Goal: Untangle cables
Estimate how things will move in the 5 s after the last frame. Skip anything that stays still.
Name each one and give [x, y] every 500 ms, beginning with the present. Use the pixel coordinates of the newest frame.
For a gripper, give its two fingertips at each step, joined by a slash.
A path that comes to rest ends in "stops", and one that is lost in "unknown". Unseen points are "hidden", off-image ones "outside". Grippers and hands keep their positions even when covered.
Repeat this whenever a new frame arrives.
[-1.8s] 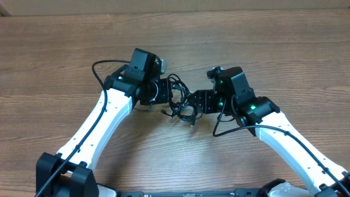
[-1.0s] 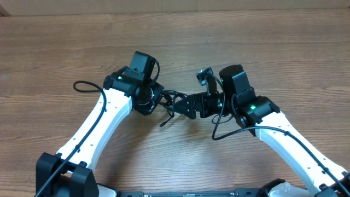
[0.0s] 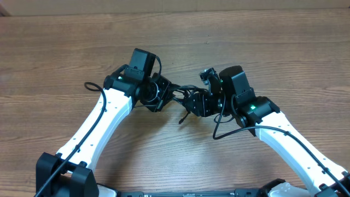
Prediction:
tangled black cable bundle: [185, 97] [186, 96] [186, 95] [186, 95] [183, 94] [177, 98] [179, 97] [187, 93] [186, 94] [185, 94] [182, 95]
robot's left gripper: [174, 96]/[174, 95] [176, 94]/[176, 94] [177, 94]/[177, 94] [176, 94]/[176, 94] [171, 94]/[171, 94] [158, 96]/[158, 96] [166, 92]/[166, 92] [173, 92]/[173, 92] [175, 93]/[175, 92] [175, 93]/[175, 93] [168, 95]/[168, 95]
robot's right gripper: [185, 103]/[193, 101] [188, 102]/[192, 101] [190, 101]/[190, 101] [190, 101]/[190, 101] [186, 100]/[186, 100] [185, 100]/[185, 100] [183, 103]/[193, 101] [184, 103]/[192, 101] [187, 102]/[190, 101] [189, 101]/[189, 101] [186, 99]/[186, 99]

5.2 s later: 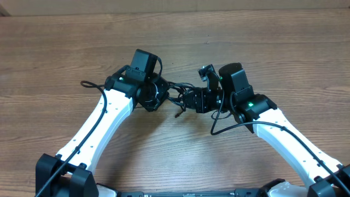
tangled black cable bundle: [180, 95] [180, 96] [183, 97] [184, 97] [185, 98] [183, 98] [184, 96] [186, 95] [187, 94] [184, 94] [182, 98]
robot's left gripper: [166, 95]/[166, 94] [165, 93]/[166, 93] [169, 91]/[169, 91] [172, 92]/[172, 92] [171, 92]/[171, 92] [168, 92]/[168, 92] [172, 90]/[172, 90] [176, 90]/[176, 90] [177, 90]/[177, 90] [173, 91]/[173, 91] [164, 96]/[164, 96]
robot's right gripper: [185, 99]/[185, 99] [188, 101]/[188, 101] [195, 102]/[195, 102] [203, 103]/[203, 103] [210, 103]/[210, 103] [188, 103]/[197, 101] [186, 105]/[196, 102] [187, 103]/[194, 101] [190, 102]/[191, 102] [191, 100]/[191, 100] [193, 99]/[193, 99]

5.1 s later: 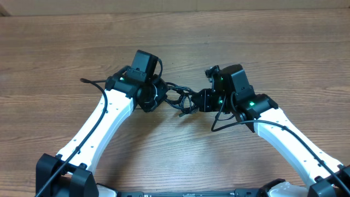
robot's left gripper: [164, 96]/[164, 96] [161, 95]/[161, 95] [160, 95]/[160, 94] [165, 92]/[165, 92] [173, 90]/[173, 90] [175, 91]/[175, 91] [176, 91]/[176, 91] [178, 90]/[178, 90] [170, 93]/[170, 93] [168, 92]/[168, 92] [167, 92]/[167, 92]
robot's right gripper: [194, 99]/[194, 99] [205, 103]/[205, 103] [202, 99]/[202, 99] [186, 104]/[197, 102] [186, 105]/[194, 103] [190, 103]/[193, 102] [191, 102]/[194, 102] [192, 102]/[192, 102] [190, 99]/[190, 99] [187, 90]/[187, 90] [191, 82]/[191, 82]

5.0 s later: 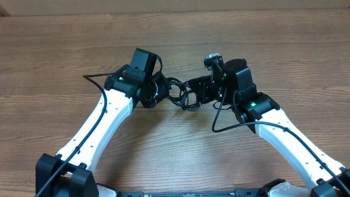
tangled black cable bundle: [183, 95] [179, 96] [178, 98] [173, 107] [174, 99] [175, 92] [177, 88] [175, 93] [171, 99] [164, 99] [159, 99]
robot's left gripper: [167, 92]/[167, 92] [167, 92]/[167, 92] [166, 92]/[166, 92] [156, 102]/[156, 102] [155, 97]/[155, 97] [157, 92]/[157, 92] [162, 92]/[162, 92] [158, 92]/[158, 91] [147, 92]/[147, 92] [144, 92]/[144, 92] [141, 90]/[141, 89]
robot's right gripper: [191, 82]/[191, 82] [184, 85]/[189, 82] [180, 99]/[193, 93] [184, 106]/[198, 101] [185, 105]/[198, 101] [183, 102]/[197, 96] [188, 97]/[190, 96] [193, 107]/[193, 107] [204, 112]/[204, 112] [203, 109]/[209, 107] [199, 109]/[212, 106]

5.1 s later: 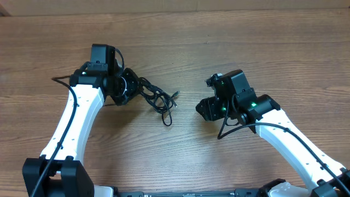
tangled black cable bundle: [159, 99] [165, 98] [172, 99] [176, 99] [178, 98] [179, 99] [177, 99] [175, 100] [170, 99] [163, 98] [152, 96]
robot's left gripper: [141, 88]/[142, 88] [151, 84]/[151, 84] [160, 95]/[160, 95] [167, 92]/[167, 92] [168, 92]/[168, 92] [171, 93]/[171, 94] [167, 89]/[167, 89] [158, 88]/[158, 88] [152, 90]/[152, 90] [145, 88]/[145, 88] [144, 88]/[144, 88]
robot's right gripper: [198, 109]/[211, 105] [192, 106]/[204, 102] [191, 106]/[204, 102] [188, 108]/[204, 102] [187, 106]/[198, 101] [192, 103]/[192, 103] [192, 103]/[192, 103] [191, 103]/[191, 103] [191, 103]/[191, 103] [190, 105]/[194, 103] [189, 105]/[195, 102]

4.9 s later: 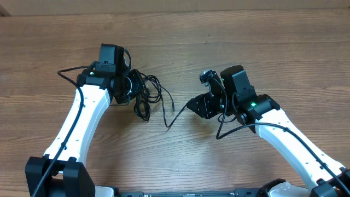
tangled black cable bundle: [150, 97] [159, 96] [168, 99] [170, 105] [171, 106] [171, 106] [170, 103] [162, 100] [154, 96] [163, 100] [172, 104]
robot's left gripper: [143, 88]/[143, 88] [155, 87]/[155, 87] [164, 89]/[164, 89] [165, 99]/[166, 99] [167, 99]/[167, 100] [167, 99]/[167, 99] [167, 93]/[167, 93] [148, 89]/[148, 89] [139, 91]/[140, 91] [151, 91]/[152, 91] [163, 98]/[163, 98]
robot's right gripper: [189, 105]/[196, 102] [187, 106]/[198, 101] [186, 107]/[199, 101] [186, 107]/[199, 101] [184, 106]/[194, 100] [186, 104]/[188, 102] [187, 103]/[187, 103] [187, 105]/[187, 104] [187, 105]/[187, 105] [180, 111]/[196, 97] [184, 106]/[202, 93]

